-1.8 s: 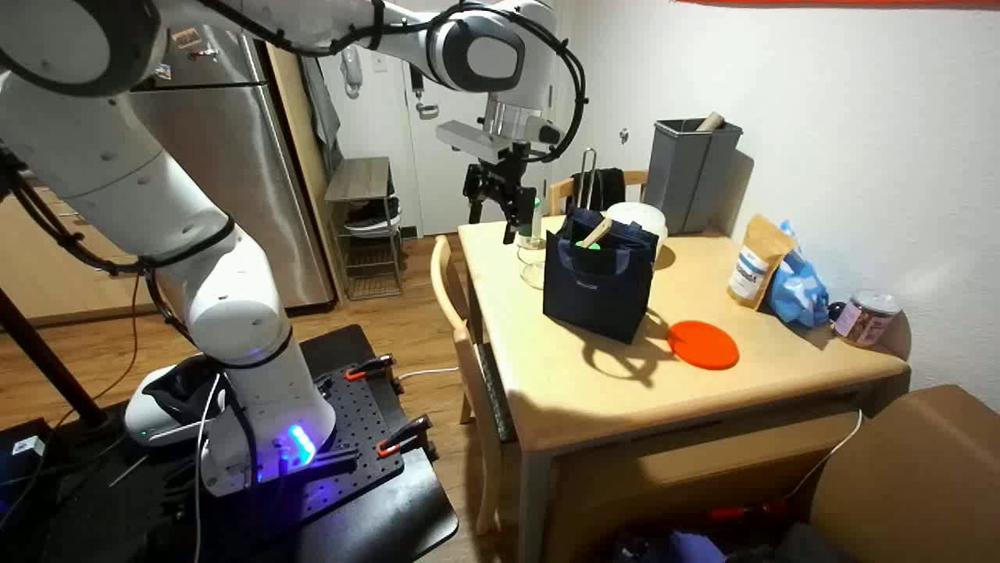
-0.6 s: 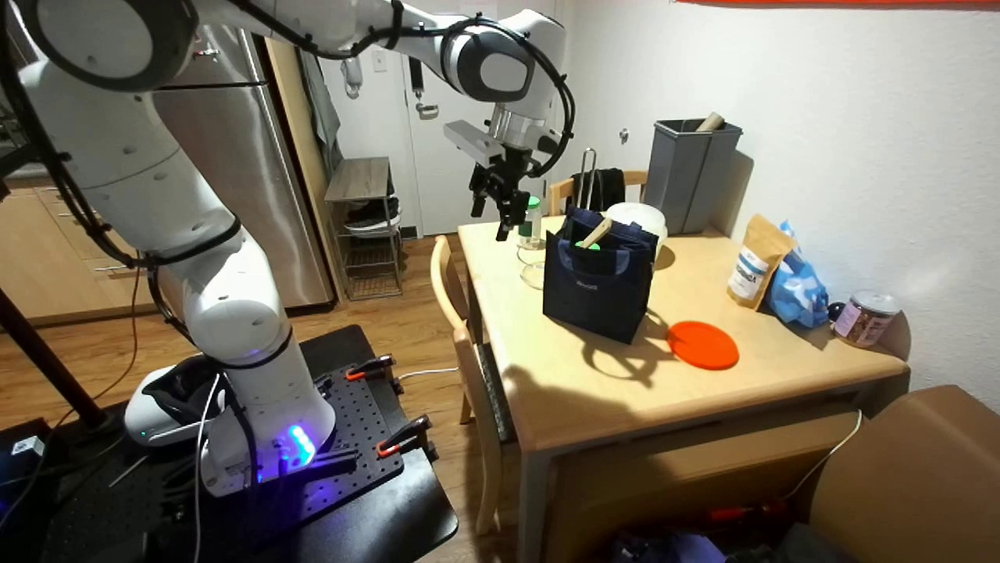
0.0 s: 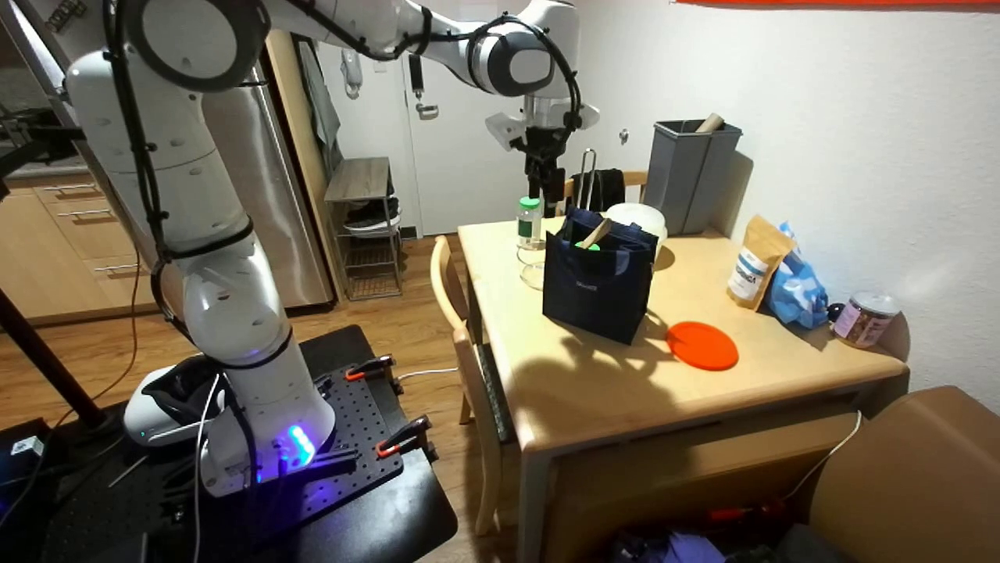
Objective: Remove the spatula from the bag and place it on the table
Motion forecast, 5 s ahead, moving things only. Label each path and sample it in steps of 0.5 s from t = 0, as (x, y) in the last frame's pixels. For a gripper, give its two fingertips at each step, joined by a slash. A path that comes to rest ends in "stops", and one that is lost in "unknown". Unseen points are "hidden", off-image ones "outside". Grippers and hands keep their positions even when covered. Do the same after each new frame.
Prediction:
gripper: (548, 217)/(533, 199) (579, 213)/(574, 199) (587, 230)/(592, 216) (593, 238)/(600, 223) (596, 223)/(603, 207) (595, 231)/(598, 214) (596, 233)/(599, 216) (597, 241)/(600, 223) (605, 245)/(608, 232) (612, 241)/(613, 238) (616, 229)/(617, 227)

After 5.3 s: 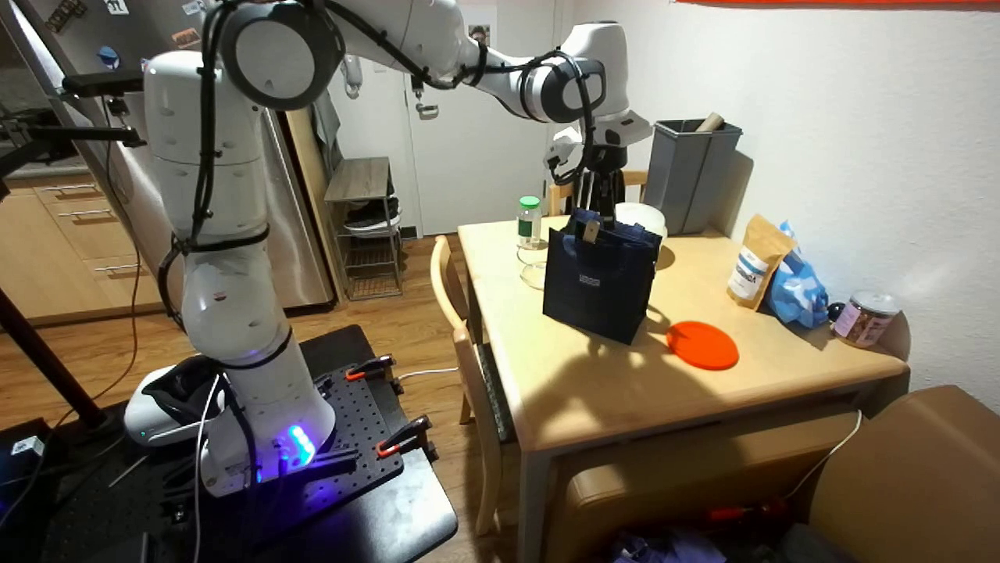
wooden spatula: (584, 255) (584, 258) (586, 260) (586, 248) (586, 231) (586, 213) (587, 192) (592, 175) (579, 193) (556, 239) (531, 289)
gripper: (610, 229)/(611, 221) (597, 232)/(598, 217) (596, 235)/(597, 231) (598, 233)/(599, 230) (596, 201)/(597, 198) (594, 160)/(594, 158) (593, 127)/(594, 125) (593, 97)/(594, 94) (584, 107)/(586, 105) (569, 168)/(571, 167) (561, 235)/(563, 233)

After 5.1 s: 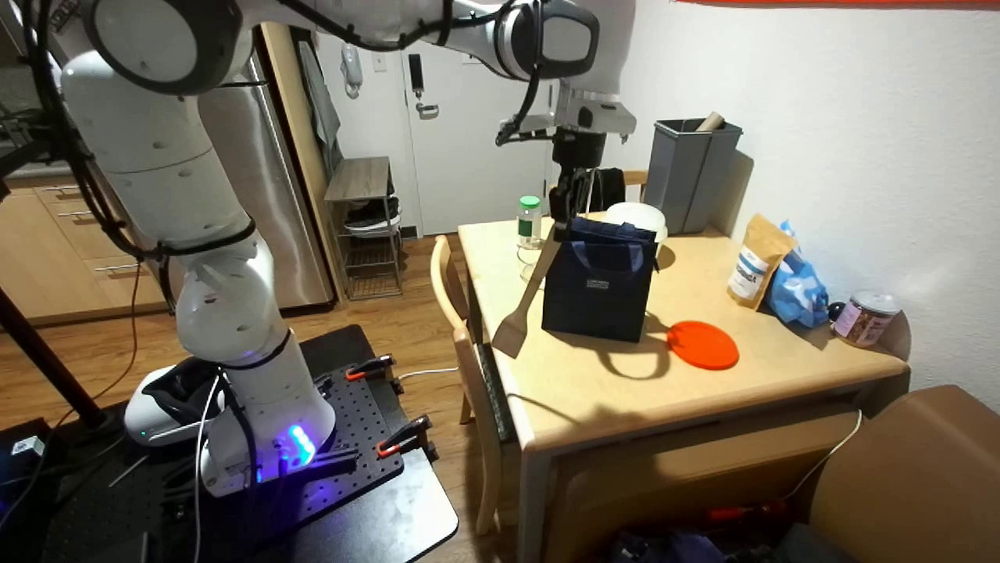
wooden spatula: (528, 296) (534, 298) (540, 301) (544, 303) (530, 297) (519, 300) (514, 312) (514, 317) (521, 313) (528, 315) (531, 317)
gripper: (561, 242)/(563, 240) (568, 266)/(569, 262) (563, 273)/(565, 269) (561, 281)/(562, 276) (550, 281)/(551, 276) (543, 295)/(545, 291) (546, 318)/(548, 314) (548, 323)/(551, 320) (550, 319)/(554, 318) (557, 332)/(561, 331) (560, 336)/(564, 335)

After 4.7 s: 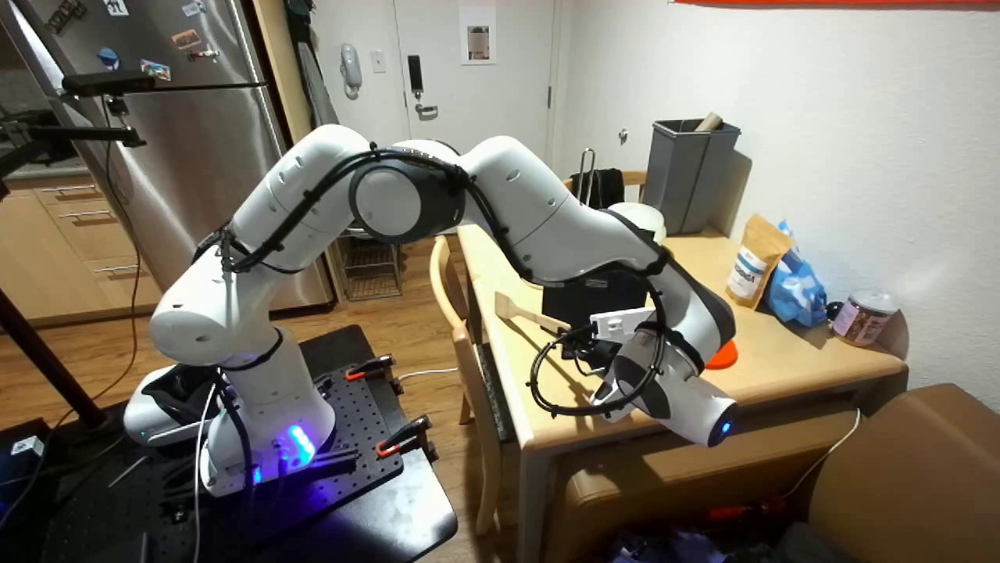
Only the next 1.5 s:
wooden spatula: (531, 317) (531, 317) (528, 330) (524, 344)

